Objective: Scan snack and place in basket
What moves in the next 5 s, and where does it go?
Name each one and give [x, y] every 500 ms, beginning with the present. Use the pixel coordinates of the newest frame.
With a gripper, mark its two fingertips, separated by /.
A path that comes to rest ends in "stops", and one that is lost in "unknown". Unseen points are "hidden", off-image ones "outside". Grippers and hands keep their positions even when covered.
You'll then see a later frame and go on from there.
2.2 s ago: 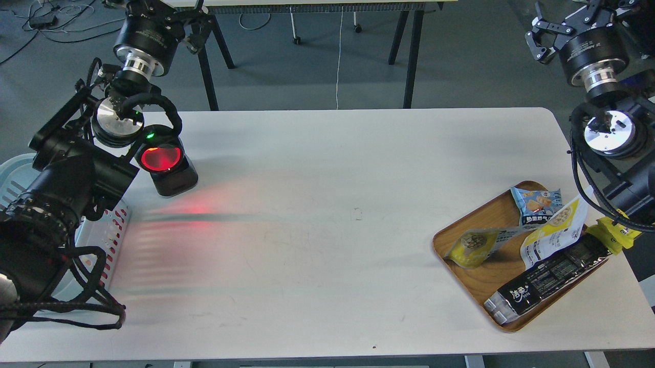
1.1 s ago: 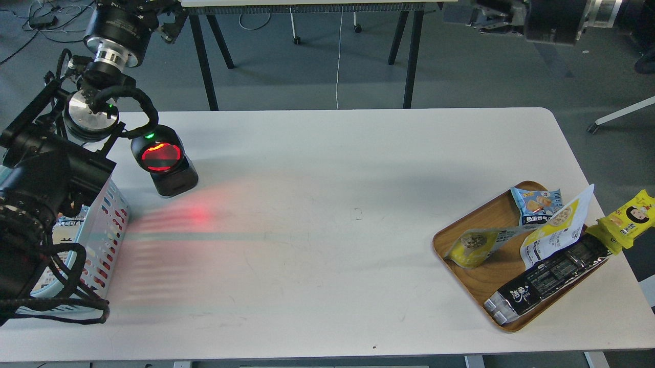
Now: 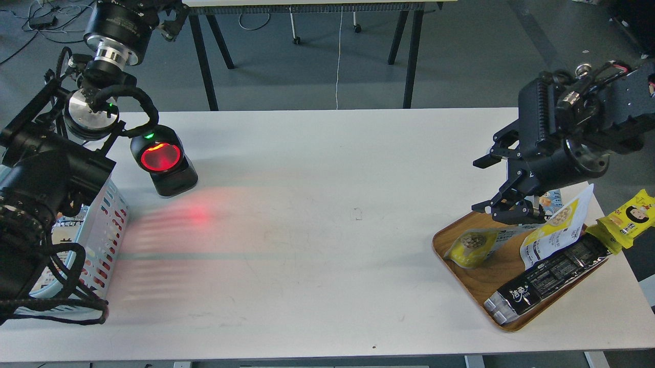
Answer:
yellow and white snack pouch: [481, 245] [481, 245] [481, 245] [481, 245] [462, 220] [413, 187] [358, 183] [324, 195] [316, 207] [309, 219] [307, 223]
robot's right gripper: [476, 206]/[477, 166] [498, 243]/[497, 206] [494, 245]/[492, 221] [502, 236]/[502, 235] [491, 212]/[491, 212] [443, 175]/[443, 175] [375, 160]/[375, 160] [343, 176]/[343, 176] [319, 192]/[319, 192] [314, 200]/[314, 194] [286, 175]/[292, 139]

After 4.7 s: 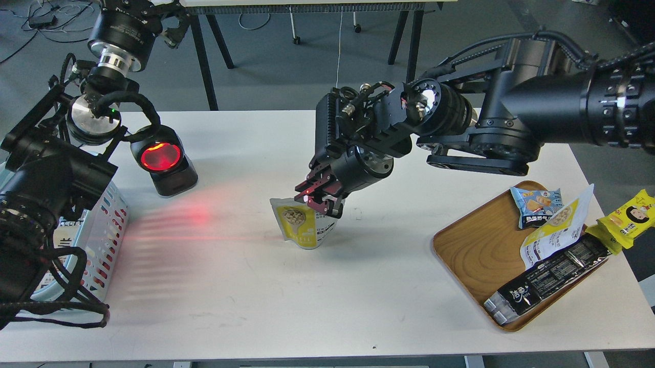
yellow and white snack pouch: [307, 223] [307, 224] [307, 224] [307, 224] [307, 224] [307, 224] [310, 223] [312, 217] [274, 196] [224, 186] [185, 180]
robot's left gripper: outside outside outside outside/[283, 5] [375, 138]/[349, 99] [332, 206]/[319, 167] [320, 210]/[316, 195] [310, 196]/[310, 196] [291, 179]/[291, 179] [199, 167]/[199, 167] [177, 160]/[177, 160]
robot's right gripper: [306, 208]/[307, 185] [318, 115]/[336, 66] outside outside outside/[569, 26] outside/[542, 12] outside/[550, 15] outside/[550, 10] outside/[559, 2] outside outside

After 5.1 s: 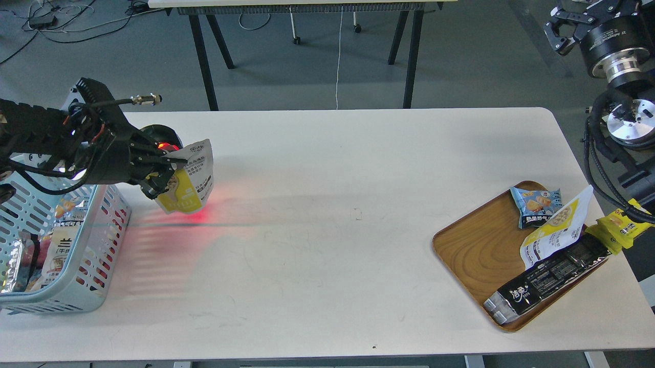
yellow and white snack pouch: [184, 178] [188, 164] [192, 168] [197, 174] [207, 172] [193, 160] [141, 131] [18, 127] [4, 171] [21, 222] [23, 227]
robot's left gripper: [177, 158]/[177, 158] [178, 141]/[178, 141] [183, 146]/[183, 146] [190, 153]/[190, 153] [202, 151]/[202, 151] [197, 147]/[197, 147] [135, 95]/[135, 95] outside outside [13, 141]/outside outside/[89, 2]

